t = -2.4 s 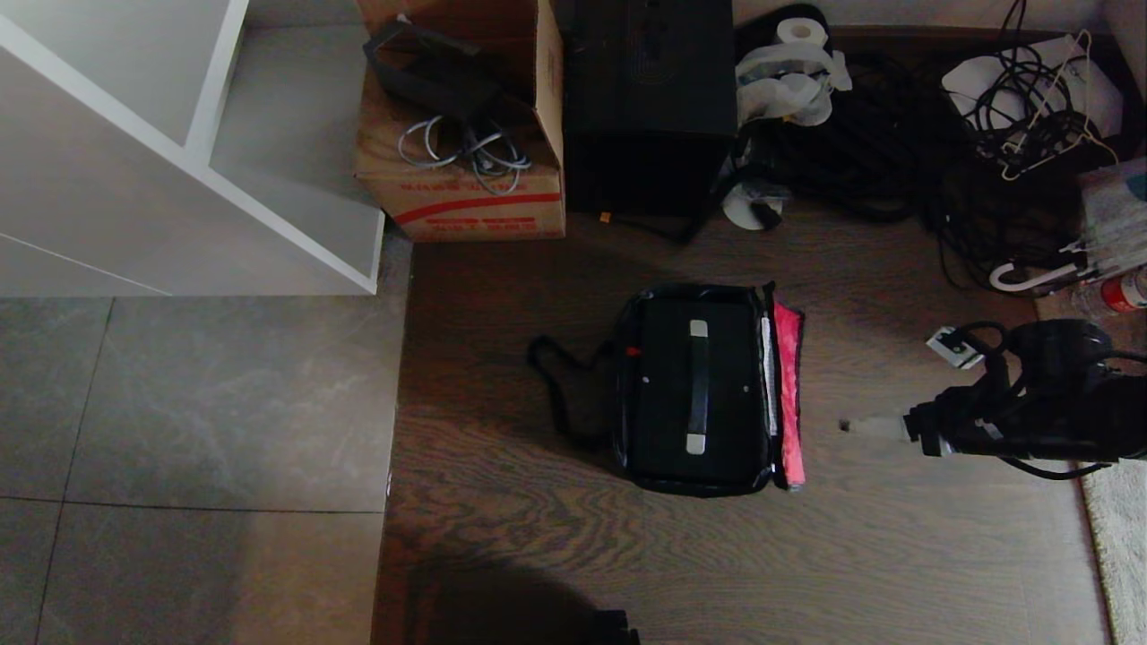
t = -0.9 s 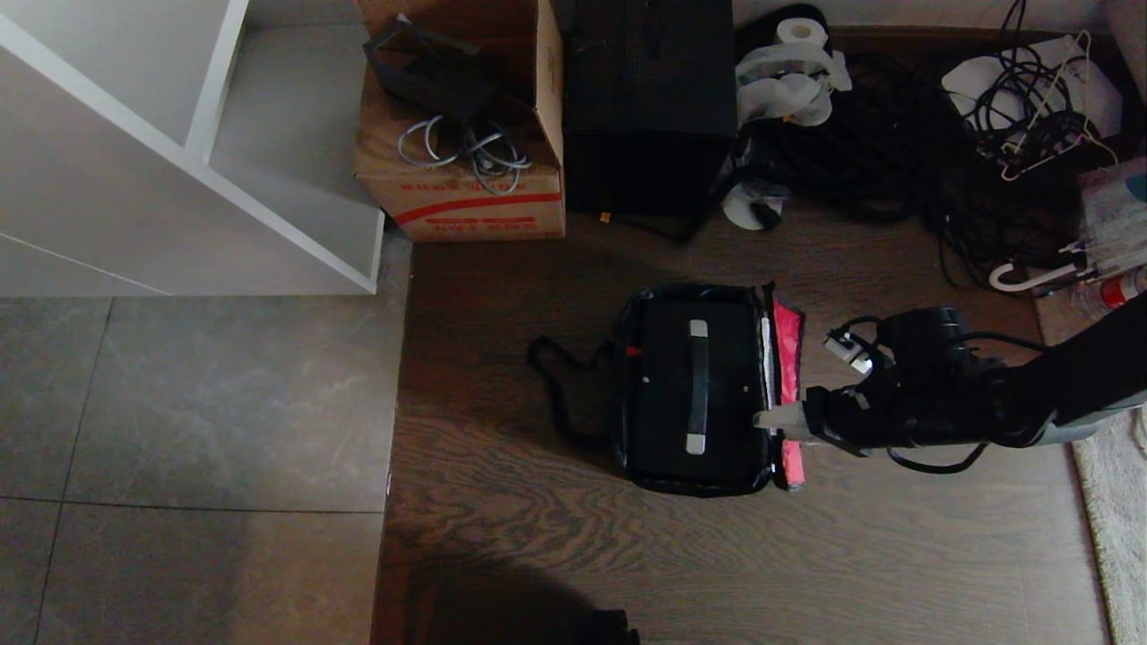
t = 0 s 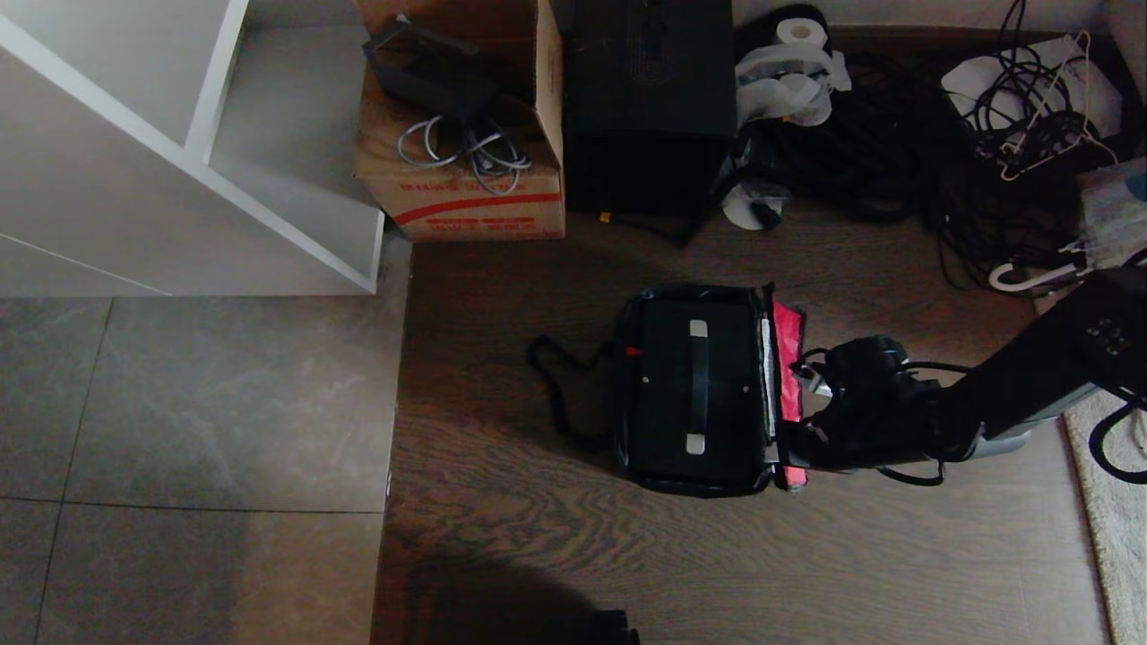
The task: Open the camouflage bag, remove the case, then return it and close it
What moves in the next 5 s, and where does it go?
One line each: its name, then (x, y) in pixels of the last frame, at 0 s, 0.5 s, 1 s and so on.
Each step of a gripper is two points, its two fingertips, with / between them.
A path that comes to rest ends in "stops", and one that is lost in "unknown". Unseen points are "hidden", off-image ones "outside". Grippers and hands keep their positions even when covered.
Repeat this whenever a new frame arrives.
camouflage bag: (706, 389) (710, 389) (710, 389) (710, 389) (710, 389) (715, 386) (731, 379) (746, 371) (769, 355) (785, 344) (785, 344)
black case with handle: (697, 389) (697, 389) (697, 389) (697, 389) (697, 389) (704, 387) (723, 380) (742, 373) (768, 359) (785, 349) (785, 349)
robot's right gripper: (764, 444)/(765, 444) (761, 429)/(762, 429) (761, 421)/(762, 421) (728, 419)/(729, 419) (687, 394)/(688, 395) (673, 412)/(674, 412) (694, 425)/(695, 425) (755, 407)/(756, 407) (804, 389)/(805, 389) (812, 371)/(813, 371) (840, 360)/(840, 360)

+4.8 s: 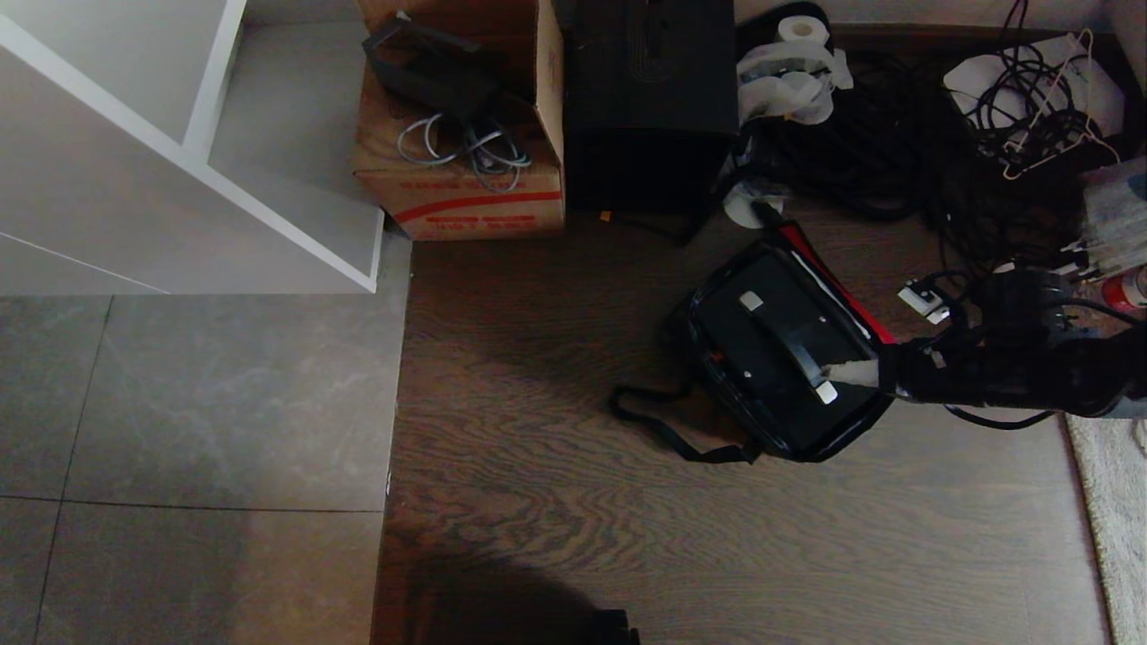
camouflage bag: (785, 344) (785, 344) (787, 352) (794, 382) (796, 379) (802, 370) stops
black case with handle: (785, 349) (785, 349) (787, 358) (794, 387) (796, 385) (804, 375) stops
robot's right gripper: (831, 363)/(832, 363) (844, 344)/(844, 345) (843, 343)/(844, 344) (843, 344)/(844, 344) (844, 345)/(844, 345) (846, 340)/(846, 340) (890, 302)/(890, 302) (1002, 347)/(1003, 349) (980, 367)/(1005, 403) (958, 356)/(974, 408) (951, 316)/(941, 375)

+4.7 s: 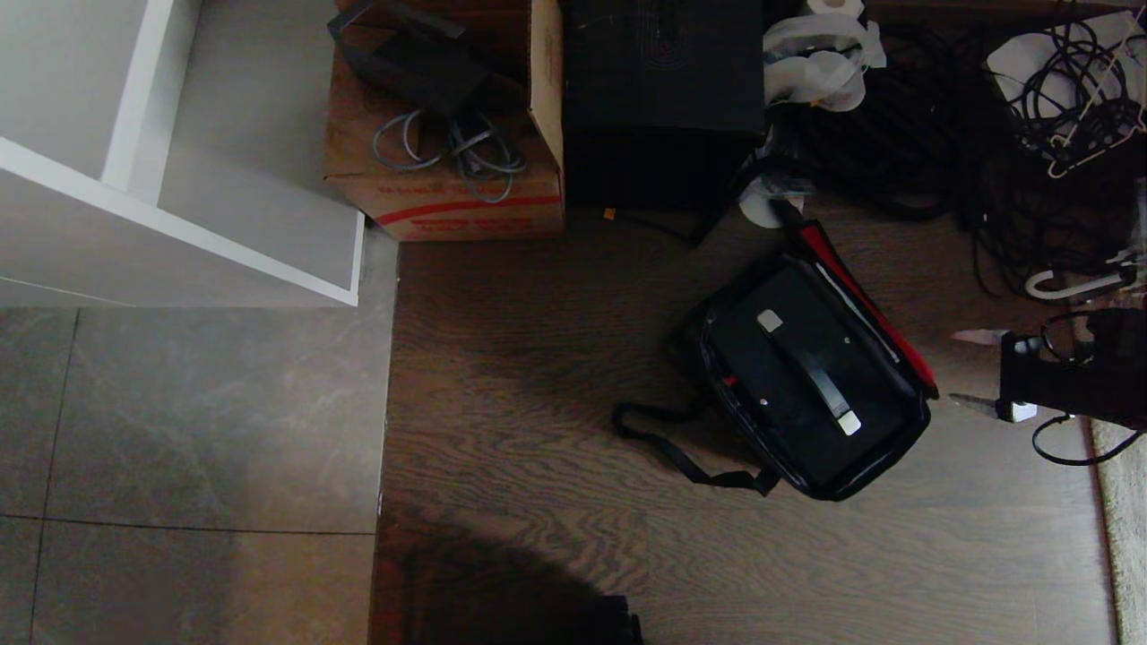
camouflage bag: (805, 369) (805, 369) (805, 369) (808, 368) (808, 370) (808, 372) (811, 373) (821, 372) (824, 389) (821, 402) (817, 414)
black case with handle: (806, 374) (806, 374) (806, 374) (806, 374) (805, 376) (804, 377) (802, 380) (795, 390) (785, 408) (778, 417) (772, 425)
robot's right gripper: (963, 328)/(963, 385) (935, 320)/(926, 379) (920, 328)/(913, 374) (921, 337)/(920, 340) (943, 346)/(943, 349) (922, 374)/(923, 374) (892, 402)/(894, 400) (912, 381)/(913, 378) (900, 441)/(902, 438) (870, 464)/(871, 460) (848, 489)/(850, 455)

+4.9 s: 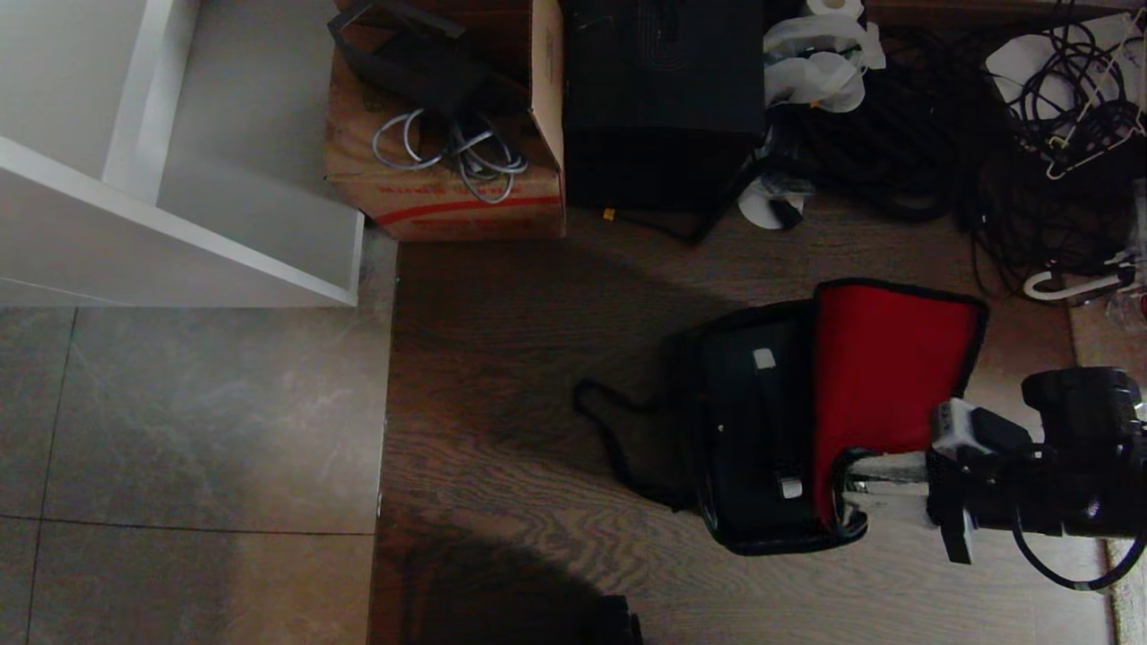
camouflage bag: (817, 414) (810, 414) (787, 419) (690, 439) stops
black case with handle: (772, 425) (770, 425) (762, 426) (690, 434) hidden hidden hidden hidden hidden hidden hidden
robot's right gripper: (849, 485)/(851, 459) (813, 518)/(813, 452) (734, 537)/(730, 463) (668, 463)/(678, 404) (695, 444)/(713, 394) (827, 384)/(873, 384) (833, 376)/(891, 383) (825, 399)/(849, 400) (834, 396)/(836, 396) (787, 382)/(789, 382) (786, 347)/(787, 347)

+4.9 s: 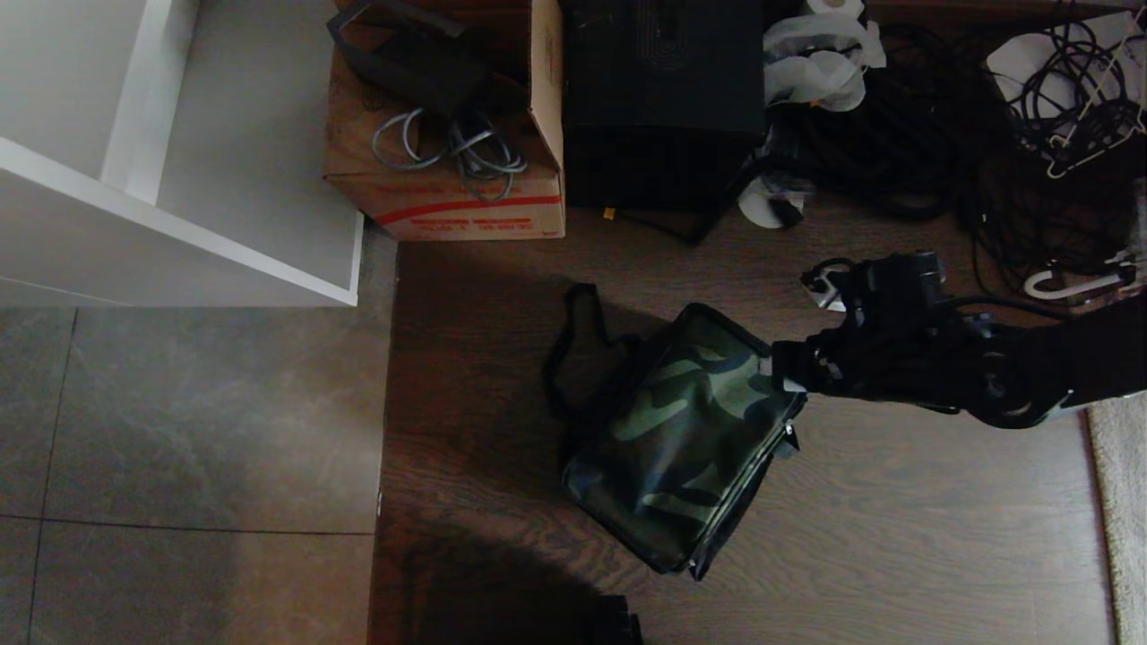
camouflage bag: (683, 437) (683, 437) (683, 437) (683, 437) (683, 437) (683, 437) (683, 437) (681, 442) (675, 456) (668, 473) (663, 491)
robot's right gripper: (760, 355)/(762, 355) (901, 387)/(903, 386) (1117, 588)/(1119, 588) outside (1134, 633)/(1136, 632) outside outside stops

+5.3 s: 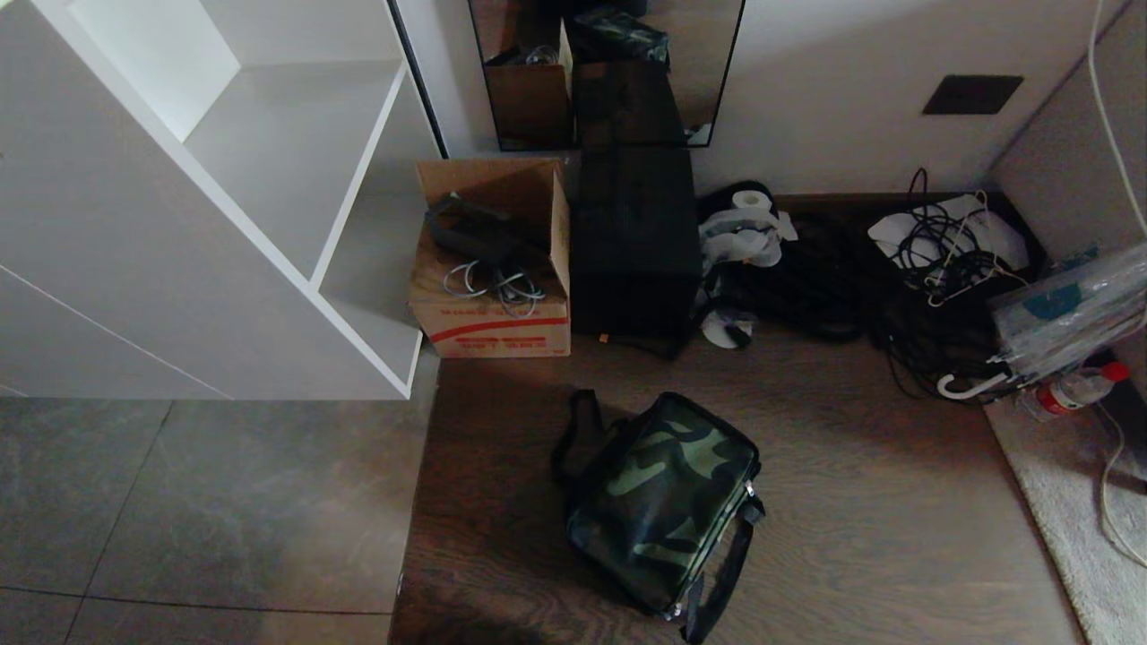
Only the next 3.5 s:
camouflage bag: (660, 505) (658, 527) (656, 546) (654, 562) (652, 579) stops

